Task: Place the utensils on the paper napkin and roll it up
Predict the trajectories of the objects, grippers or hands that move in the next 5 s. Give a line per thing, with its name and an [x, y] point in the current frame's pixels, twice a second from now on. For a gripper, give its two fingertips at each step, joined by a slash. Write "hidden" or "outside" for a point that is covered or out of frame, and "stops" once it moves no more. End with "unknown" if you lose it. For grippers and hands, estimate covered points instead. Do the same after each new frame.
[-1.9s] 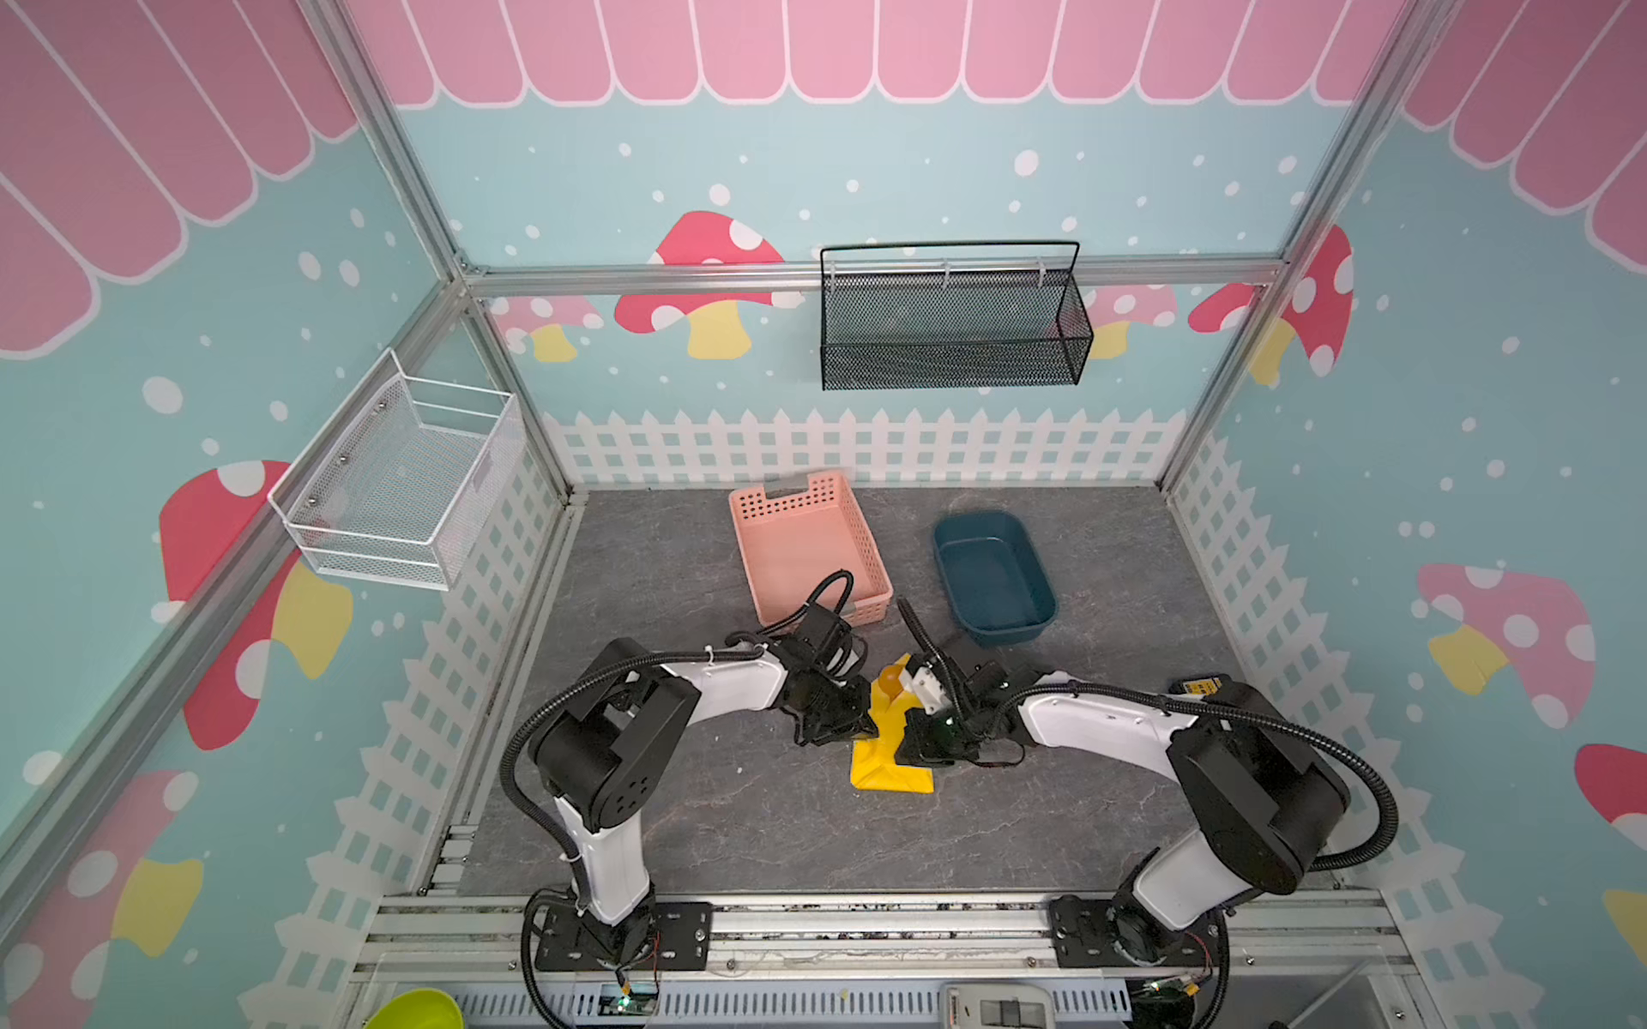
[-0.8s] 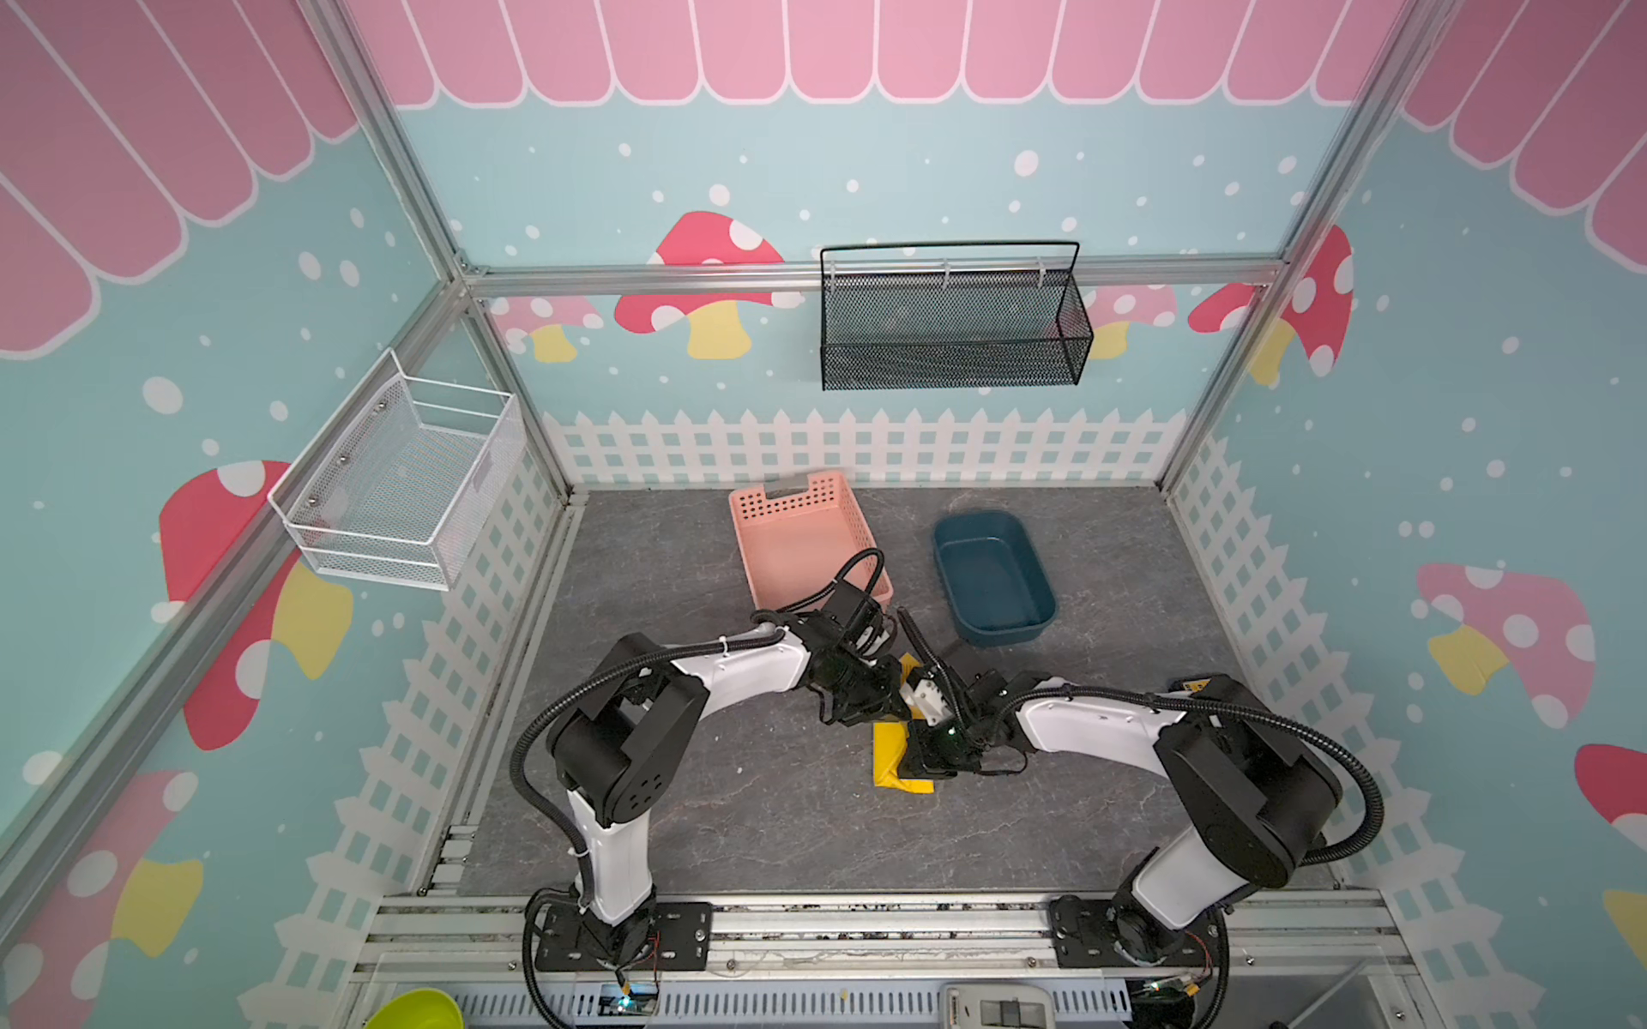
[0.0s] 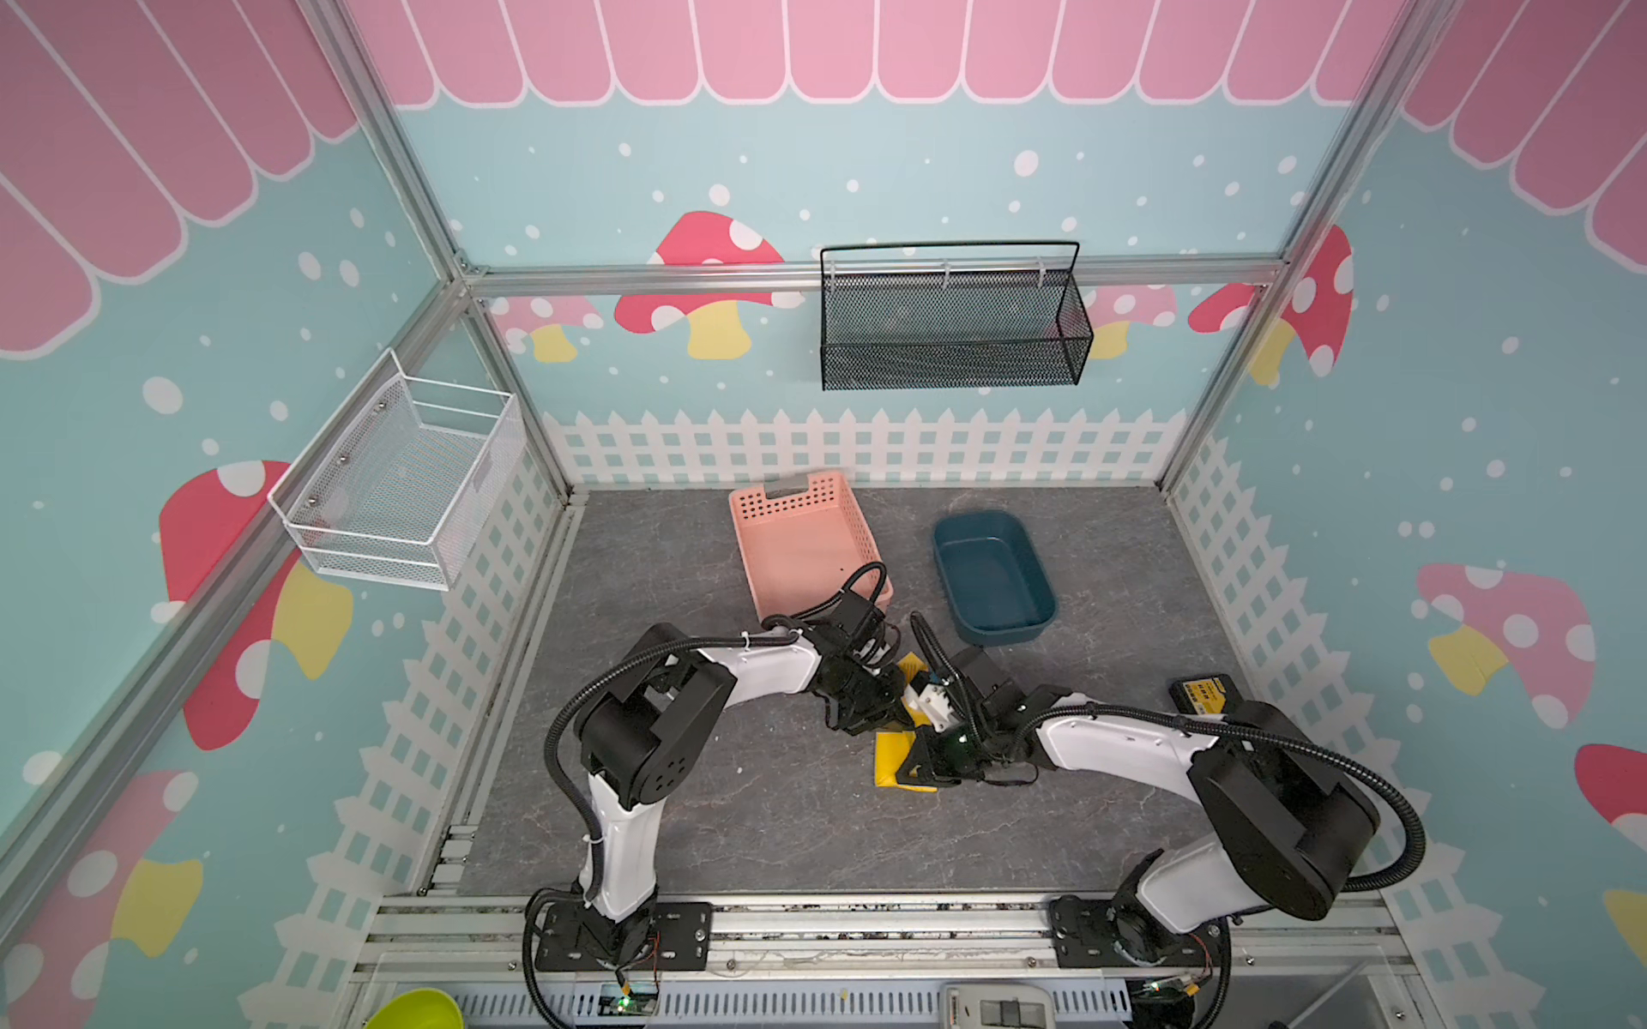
robot's left gripper: [912, 728]/[912, 728] [912, 724]/[913, 724] [909, 723]/[910, 723] [909, 722]/[909, 722] [909, 722]/[910, 722] [908, 723]/[909, 723] [925, 715]/[926, 715] [944, 716]/[945, 715] stops
robot's right gripper: [899, 779]/[899, 779] [897, 778]/[897, 778] [889, 777]/[889, 777] [890, 781]/[890, 781] [926, 762]/[926, 762] [929, 781]/[929, 781] [927, 781]/[927, 781] [927, 781]/[927, 781] [937, 779]/[937, 779] [950, 768]/[950, 768] [941, 766]/[941, 766]

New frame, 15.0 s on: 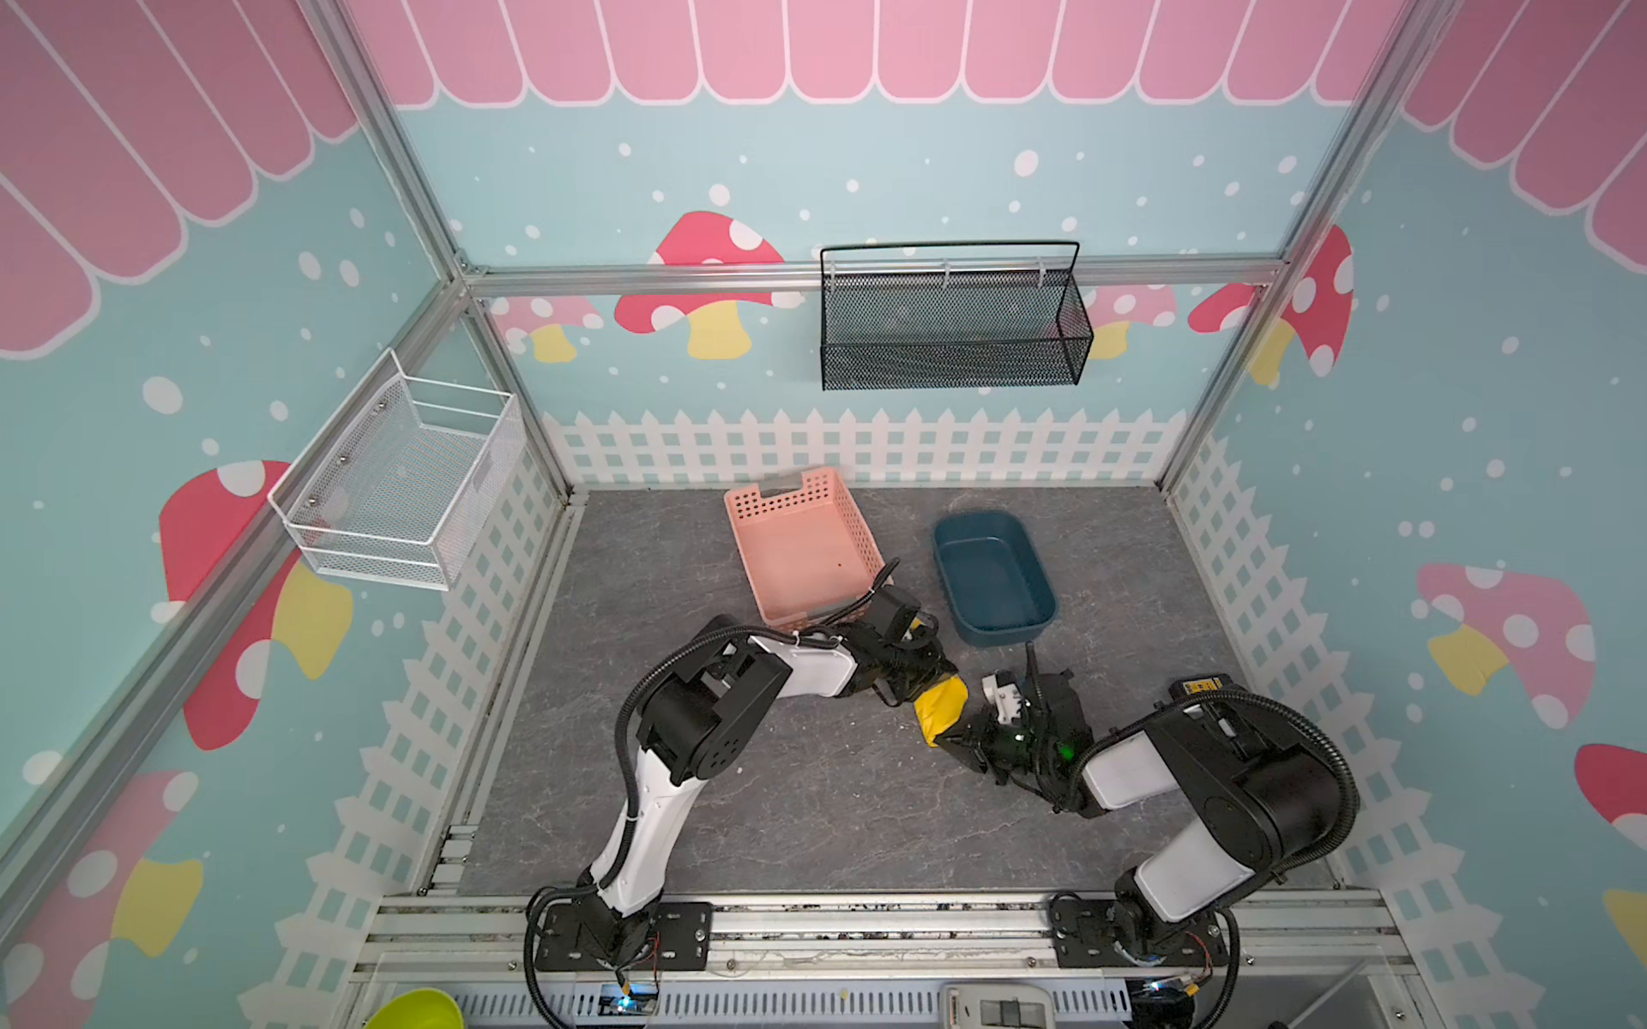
robot's left gripper: [955, 671]/[955, 671] [954, 672]/[954, 672] [954, 672]/[954, 672] [954, 672]/[954, 672] [940, 672]/[952, 662] [928, 672]/[939, 666] [914, 691]/[924, 686] [916, 694]/[925, 690] [918, 695]/[925, 692] [938, 719]/[939, 718] [931, 731]/[932, 731]

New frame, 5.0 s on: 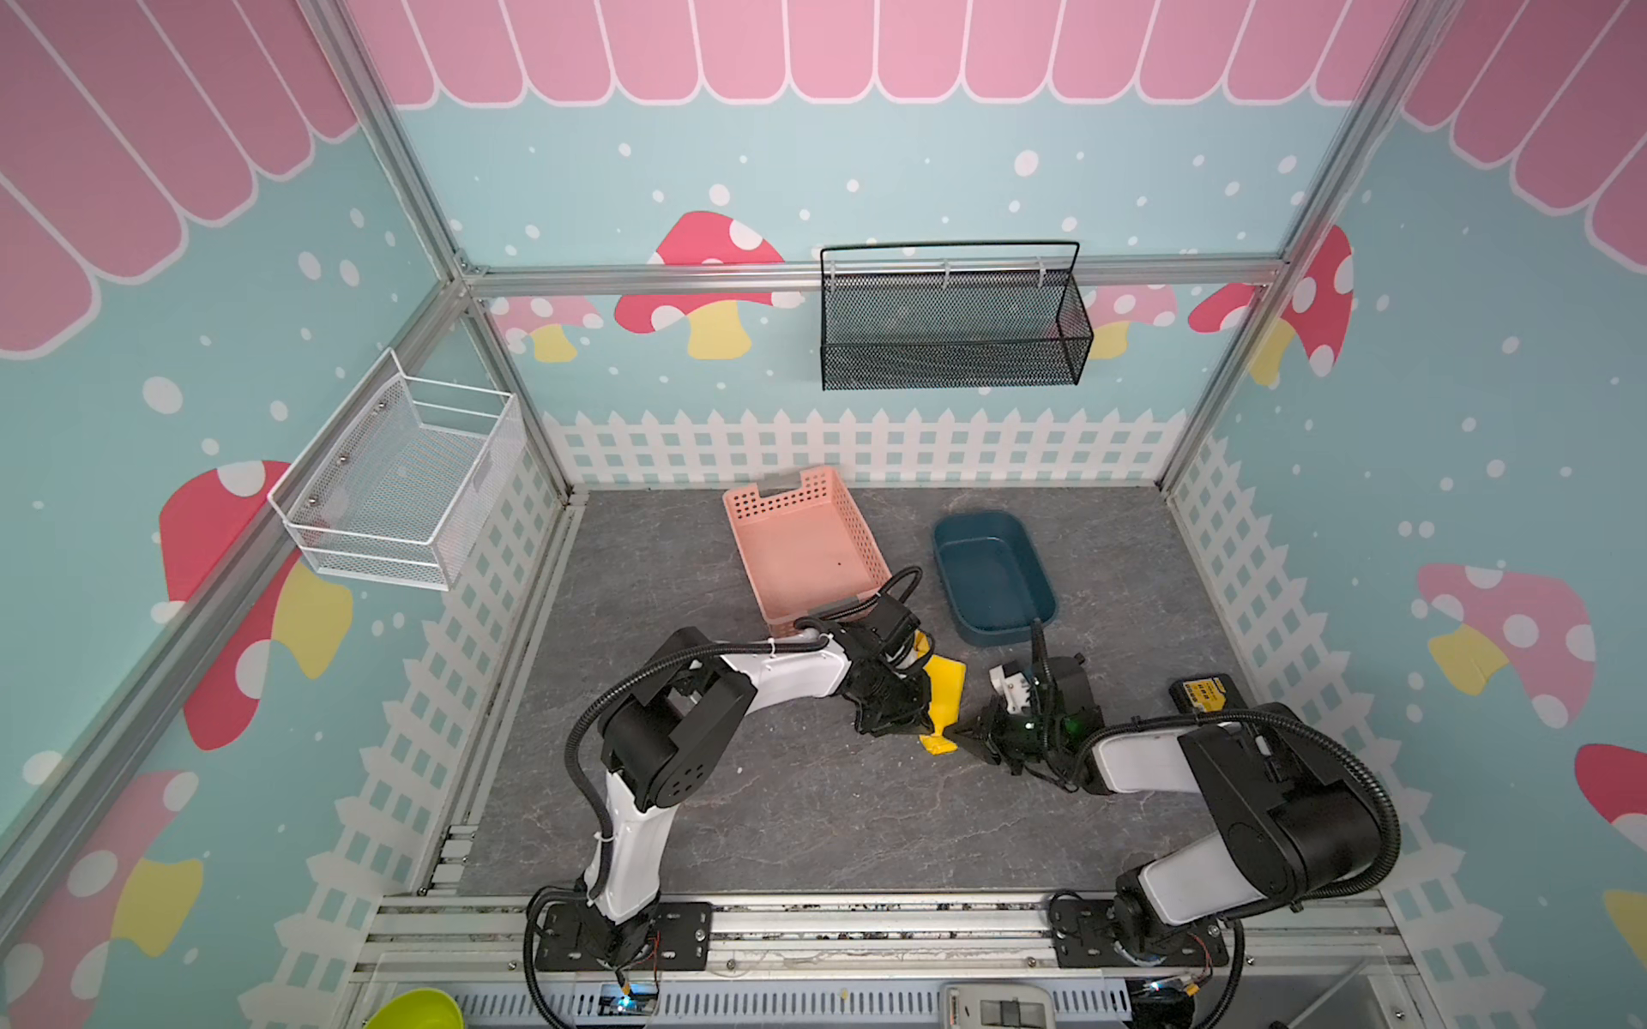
robot's left gripper: [931, 731]/[932, 731] [930, 733]/[931, 733] [935, 715]/[939, 713] [935, 712]/[939, 711] [935, 712]/[940, 711] [935, 712]/[940, 711] [935, 712]/[939, 711] [935, 712]/[939, 712] [933, 712]/[938, 711] [928, 709]/[937, 707] [900, 709]/[910, 708]

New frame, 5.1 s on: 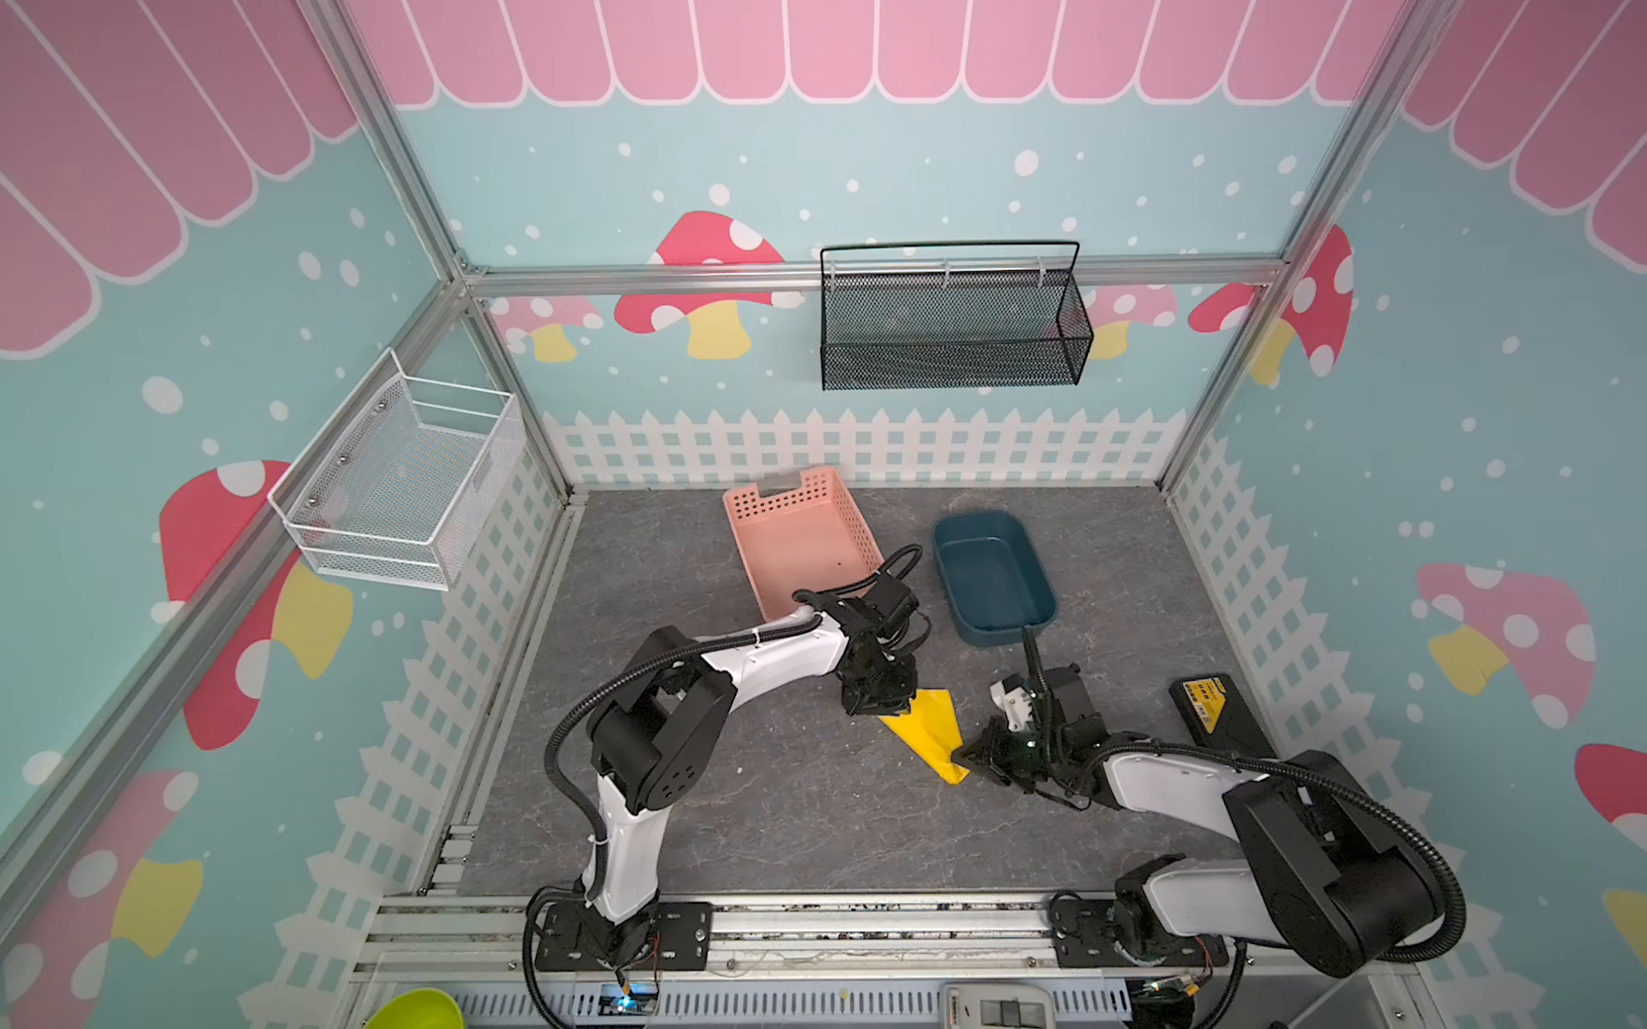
robot's right gripper: [954, 759]/[954, 759] [928, 784]/[928, 784] [920, 761]/[923, 763] [918, 724]/[919, 725] [927, 733]/[927, 733] [928, 733]/[928, 733] [929, 734]/[929, 734] [930, 734]/[930, 734] [932, 738]/[932, 738] [933, 739]/[933, 739] [943, 738]/[947, 742]

